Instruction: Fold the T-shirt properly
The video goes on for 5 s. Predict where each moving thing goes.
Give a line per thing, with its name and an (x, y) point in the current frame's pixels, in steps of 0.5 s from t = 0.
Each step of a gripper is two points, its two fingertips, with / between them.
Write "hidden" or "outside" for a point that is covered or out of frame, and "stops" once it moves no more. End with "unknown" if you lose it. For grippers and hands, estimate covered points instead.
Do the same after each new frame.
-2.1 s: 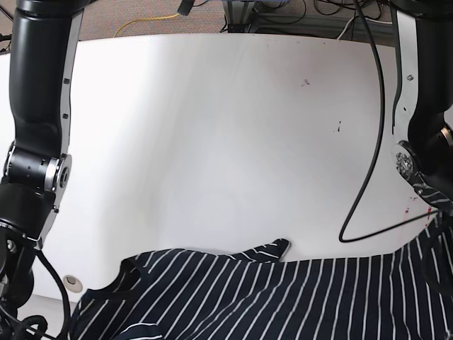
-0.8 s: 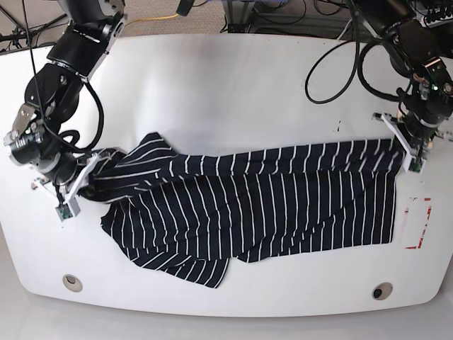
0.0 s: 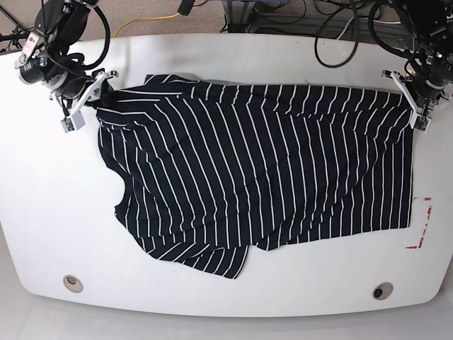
navy white-striped T-shirt: (255, 166) (255, 163) (255, 163) (255, 162) (255, 153) (255, 145) (257, 143) (258, 139) stops
robot's left gripper: (412, 114)/(411, 113) (412, 112)/(410, 111) (411, 111)/(409, 111) (407, 112)/(406, 112) (408, 98)/(406, 97) (430, 94)/(428, 94) (427, 95)/(425, 95) (424, 83)/(417, 82) (431, 88)/(409, 83) (413, 122)/(393, 118) (401, 123)/(385, 120)
robot's right gripper: (113, 109)/(108, 111) (106, 90)/(87, 86) (111, 92)/(98, 87) (127, 98)/(122, 97) (121, 78)/(121, 78) (115, 70)/(115, 70) (111, 74)/(110, 74) stops

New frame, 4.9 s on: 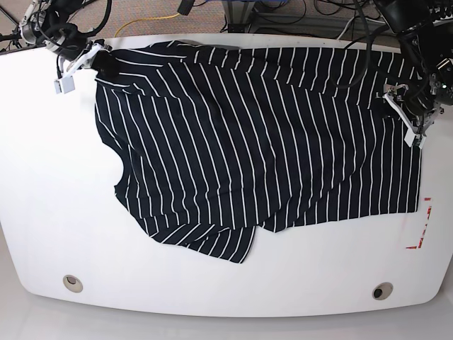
navy white-striped T-shirt: (256, 138) (256, 140) (259, 140) (262, 135) (262, 133) (262, 133) (262, 133) (262, 133) (263, 135) (263, 138) (266, 143)
robot's left gripper: (403, 126)/(383, 122) (398, 120)/(395, 119) (410, 117)/(408, 116) (415, 107)/(404, 104) (413, 104)/(406, 102) (420, 100)/(401, 96) (406, 100)/(388, 96) (396, 100)/(394, 99) (423, 96)/(422, 96) (436, 85)/(434, 85) (446, 103)/(444, 103)
robot's right gripper: (113, 76)/(113, 76) (113, 77)/(113, 77) (113, 78)/(113, 78) (113, 78)/(113, 78) (113, 78)/(113, 78) (113, 79)/(112, 79) (117, 80)/(117, 80) (117, 80)/(117, 80) (118, 80)/(118, 80) (118, 91)/(118, 91) (121, 116)/(120, 116)

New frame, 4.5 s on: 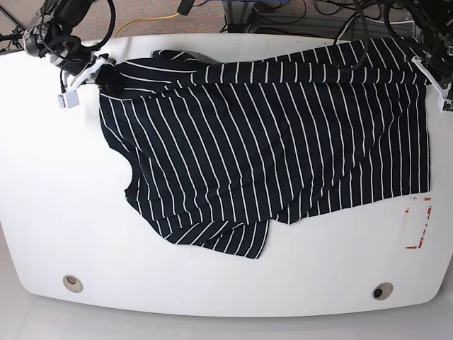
navy white-striped T-shirt: (263, 138) (266, 143) (269, 147) (269, 147) (269, 147) (268, 148) (268, 149) (273, 151) stops
robot's left gripper: (436, 85)/(434, 85) (446, 103)/(444, 103) (426, 113)/(425, 113) (433, 112)/(424, 111) (409, 98)/(399, 96) (409, 89)/(399, 87) (411, 89)/(401, 87) (414, 88)/(404, 86) (414, 88)/(404, 86) (415, 89)/(405, 87) (418, 102)/(406, 99)
robot's right gripper: (118, 91)/(118, 91) (121, 116)/(120, 116) (125, 144)/(125, 144) (110, 142)/(95, 138) (121, 99)/(106, 96) (125, 102)/(121, 101) (118, 108)/(118, 108) (122, 150)/(122, 150) (129, 173)/(129, 173) (109, 160)/(93, 156) (106, 122)/(90, 120)

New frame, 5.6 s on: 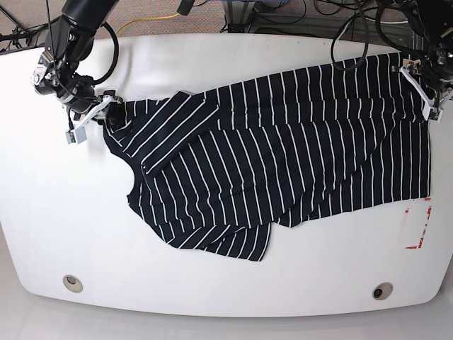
navy white-striped T-shirt: (273, 154) (258, 143) (242, 132) stops
robot's left gripper: (428, 103)/(409, 99) (418, 92)/(401, 89) (404, 100)/(386, 95) (417, 103)/(398, 97) (418, 144)/(399, 139) (408, 185)/(389, 183) (388, 195)/(370, 192) (410, 204)/(387, 206) (410, 201)/(389, 206) (398, 207)/(377, 212) (382, 212)/(380, 212)
robot's right gripper: (121, 126)/(108, 125) (107, 107)/(105, 107) (91, 57)/(89, 57) (89, 74)/(67, 73) (98, 137)/(77, 139) (109, 187)/(87, 188) (125, 208)/(104, 208) (137, 201)/(124, 202) (138, 200)/(136, 200) (137, 200)/(135, 200) (135, 204)/(134, 204)

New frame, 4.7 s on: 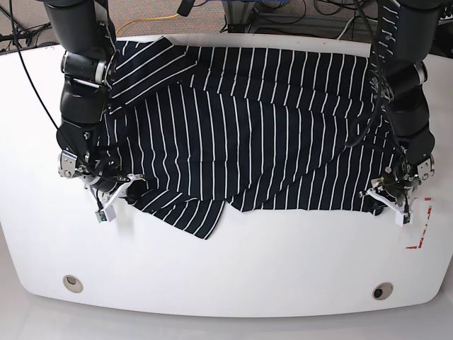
navy white-striped T-shirt: (242, 129) (243, 132) (242, 136) (240, 131) (239, 127) (239, 127) (239, 127) (240, 127) (239, 122) (235, 113) (231, 104)
robot's left gripper: (385, 210)/(376, 212) (392, 223)/(389, 223) (392, 221)/(389, 221) (399, 203)/(396, 203) (407, 201)/(384, 201) (395, 210)/(371, 209) (382, 207)/(359, 205) (377, 215)/(376, 215) (400, 209)/(399, 209) (412, 171)/(411, 171) (411, 128)/(410, 128)
robot's right gripper: (137, 200)/(135, 200) (129, 214)/(128, 214) (118, 209)/(116, 209) (109, 193)/(108, 194) (110, 193)/(108, 194) (119, 194)/(118, 194) (122, 194)/(120, 195) (120, 200)/(119, 200) (106, 207)/(104, 207) (106, 169)/(104, 170) (96, 130)/(94, 130)

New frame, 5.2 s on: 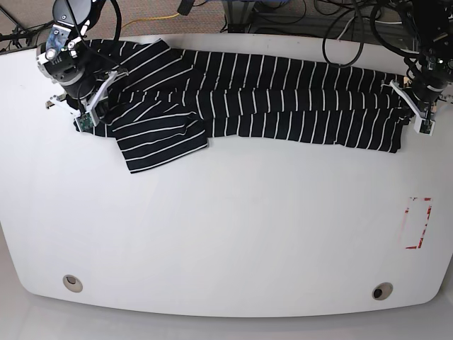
navy white-striped T-shirt: (230, 101) (230, 101) (230, 101) (230, 101) (230, 101) (231, 100) (232, 98) (232, 98) (232, 97) (239, 98) (248, 101)
robot's left gripper: (410, 123)/(409, 122) (421, 128)/(399, 123) (401, 141)/(378, 136) (396, 123)/(375, 119) (396, 120)/(374, 117) (395, 121)/(374, 118) (390, 121)/(369, 116) (387, 123)/(366, 118) (397, 131)/(377, 129) (419, 129)/(403, 134) (421, 117)/(405, 127)
robot's right gripper: (103, 115)/(99, 117) (89, 116)/(61, 117) (98, 147)/(71, 148) (133, 164)/(108, 166) (141, 169)/(117, 171) (151, 160)/(146, 161) (102, 142)/(101, 143) (87, 94)/(82, 95) (89, 94)/(59, 94) (138, 92)/(117, 92) (146, 98)/(129, 98)

